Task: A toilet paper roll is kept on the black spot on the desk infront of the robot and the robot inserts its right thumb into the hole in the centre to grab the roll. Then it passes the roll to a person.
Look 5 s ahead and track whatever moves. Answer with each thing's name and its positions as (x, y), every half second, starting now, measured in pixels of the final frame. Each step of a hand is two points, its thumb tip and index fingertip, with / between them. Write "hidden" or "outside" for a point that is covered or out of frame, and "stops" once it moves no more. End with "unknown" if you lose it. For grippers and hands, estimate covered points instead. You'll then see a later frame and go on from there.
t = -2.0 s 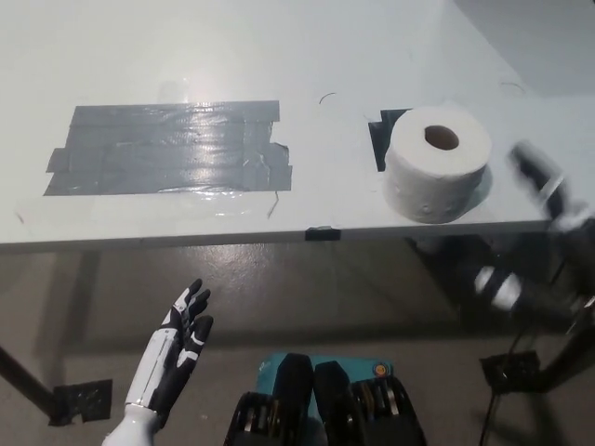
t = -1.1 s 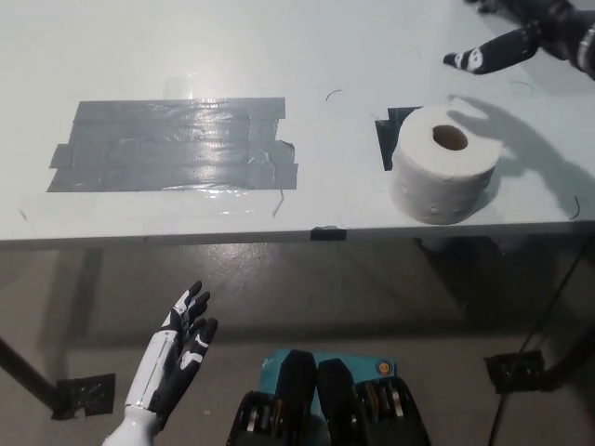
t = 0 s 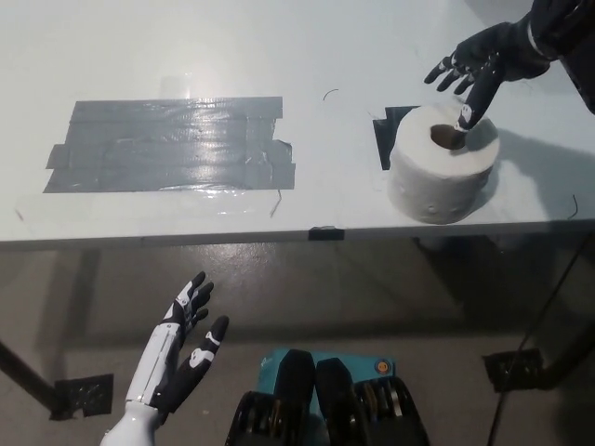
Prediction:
white toilet paper roll: (444, 164) (444, 164) (444, 164) (444, 164) (444, 164) (444, 164) (444, 164) (444, 164) (444, 164) (440, 163) (428, 160)
left robot hand: (225, 317)/(203, 273) (227, 318)/(204, 273) (228, 315)/(205, 271) (228, 312)/(205, 268) (229, 308)/(208, 263) (230, 302)/(209, 258) (231, 300)/(210, 256) (231, 296)/(211, 253) (231, 294)/(211, 251) (232, 288)/(212, 245) (232, 279)/(213, 236)
right robot hand: (455, 141)/(426, 82) (455, 140)/(433, 76) (452, 124)/(440, 53) (456, 122)/(450, 49) (455, 131)/(446, 56) (449, 116)/(438, 42) (450, 121)/(438, 49) (448, 137)/(433, 69) (449, 152)/(433, 91) (443, 152)/(429, 93) (427, 144)/(412, 102)

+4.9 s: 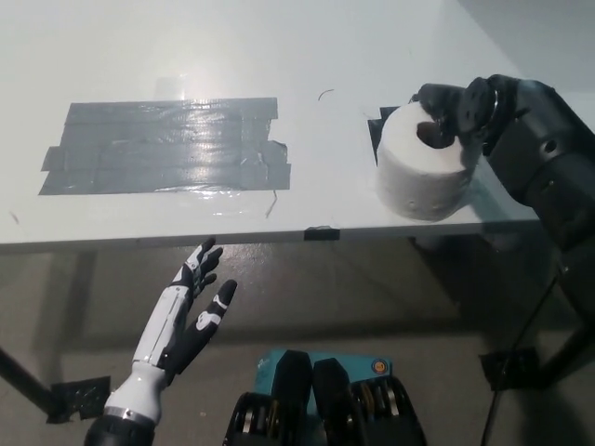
white toilet paper roll: (429, 161) (431, 156) (450, 140) (458, 121) (461, 63) (451, 26) (404, 38) (378, 40) (377, 59) (370, 73) hidden
left robot hand: (232, 282)/(213, 239) (232, 272)/(213, 228) (232, 270)/(214, 227) (232, 268)/(214, 224) (231, 252)/(214, 208) (234, 246)/(215, 201) (241, 254)/(219, 207) (246, 250)/(222, 202) (250, 236)/(224, 192) stops
right robot hand: (427, 145)/(410, 102) (433, 139)/(423, 103) (465, 135)/(455, 105) (474, 134)/(456, 112) (463, 88)/(425, 95) (456, 55)/(419, 68) (426, 53)/(418, 44) (403, 46)/(411, 26) (389, 65)/(408, 19) (377, 83)/(402, 25) outside
human hand: outside outside outside (310, 56)/(331, 140) (297, 78)/(325, 155) (292, 74)/(324, 151) (299, 59)/(333, 141) (300, 39)/(336, 125) (316, 36)/(342, 129) (314, 45)/(335, 136) outside

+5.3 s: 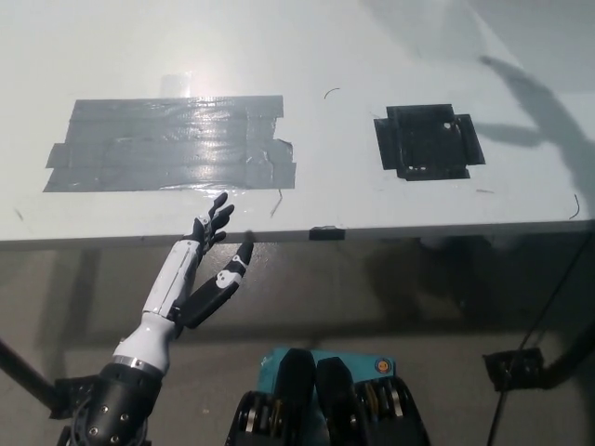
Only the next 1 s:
left robot hand: (250, 235)/(225, 194) (246, 235)/(224, 197) (237, 254)/(214, 213)
right robot hand: outside (441, 142)/(476, 60) (407, 267)/(434, 174)

